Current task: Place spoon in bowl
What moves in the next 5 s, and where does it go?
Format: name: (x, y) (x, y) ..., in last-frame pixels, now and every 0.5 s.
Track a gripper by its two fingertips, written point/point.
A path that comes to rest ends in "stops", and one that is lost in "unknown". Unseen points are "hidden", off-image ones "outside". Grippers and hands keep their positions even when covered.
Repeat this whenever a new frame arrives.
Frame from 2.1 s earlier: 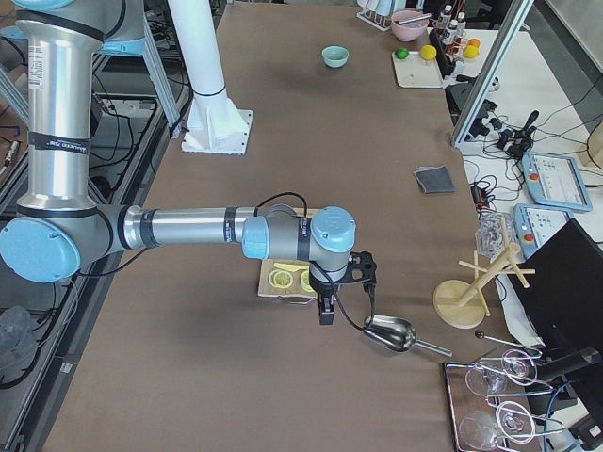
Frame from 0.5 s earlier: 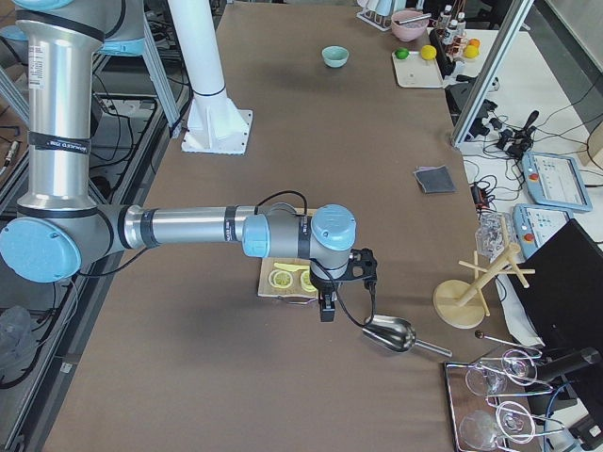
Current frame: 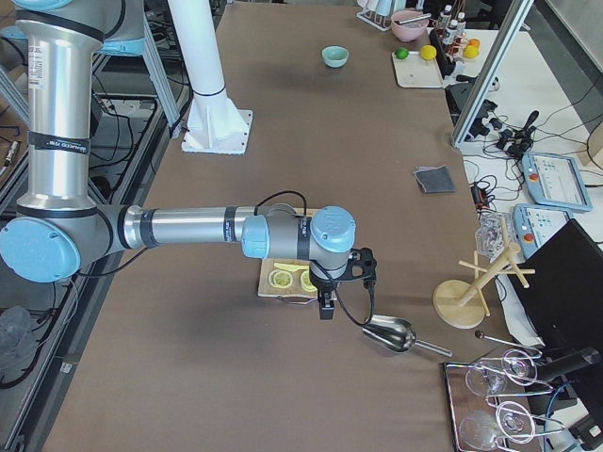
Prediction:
light green bowl: (335, 56) (335, 56) (335, 56) (335, 56) (336, 57) (337, 60) (337, 79) (337, 98) (333, 114) (328, 128) (328, 130)
robot's left gripper: outside outside/(338, 7) (344, 25)/(341, 32) (344, 39)/(341, 46) (341, 48)/(338, 53) (341, 52)/(341, 52) (348, 56)/(348, 57) (337, 87)/(337, 88) (327, 111)/(327, 111) (324, 120)/(324, 121) (324, 121)/(324, 122)
robot's right gripper: (321, 280)/(324, 313) (324, 276)/(327, 309) (325, 275)/(328, 308) (327, 272)/(330, 305) (327, 269)/(330, 302) (328, 266)/(332, 299) (341, 249)/(347, 279) (344, 208)/(348, 235) (329, 196)/(331, 219) (320, 206)/(322, 228) (317, 210)/(318, 231)

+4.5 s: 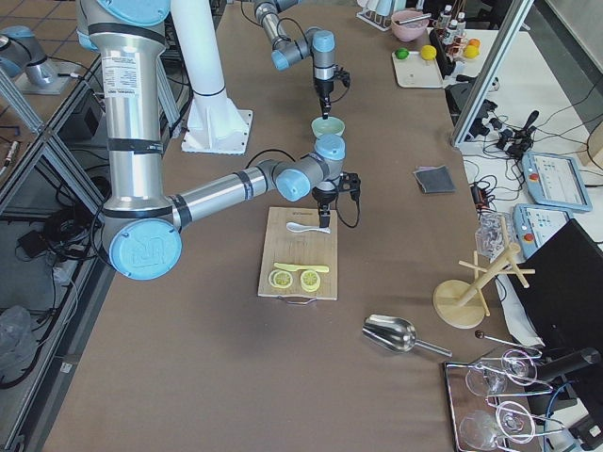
white spoon: (306, 228) (306, 228) (306, 228) (306, 228) (307, 221) (309, 213) (317, 186) (326, 153) (333, 131) hidden hidden
robot's left gripper: (324, 120)/(324, 121) (324, 121)/(324, 122) (325, 115)/(327, 120) (331, 92)/(335, 98) (332, 80)/(336, 86) (333, 73)/(337, 78) (332, 45)/(332, 50) (333, 36)/(331, 44) (335, 40)/(333, 47) (336, 41)/(334, 48) (331, 35)/(329, 42)
robot's right gripper: (320, 207)/(322, 228) (317, 210)/(318, 232) (317, 213)/(317, 234) (314, 216)/(313, 235) (312, 223)/(311, 235) (313, 218)/(313, 222) (330, 167)/(329, 170) (340, 129)/(340, 133) (338, 123)/(336, 128) (345, 121)/(340, 138) (361, 157)/(358, 178)

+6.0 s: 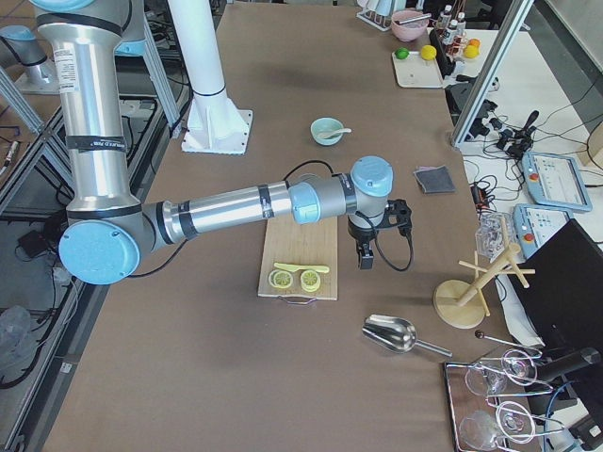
robot's left gripper: (338, 1)/(335, 8) outside/(331, 4) outside outside stops
robot's right gripper: (357, 237)/(362, 266) (354, 277)/(362, 309) (347, 293)/(355, 327) (344, 292)/(352, 326) (346, 290)/(354, 324) (345, 289)/(353, 323) (342, 292)/(350, 326) (340, 293)/(348, 327) (339, 291)/(347, 325) (337, 293)/(344, 327) (332, 295)/(339, 329)

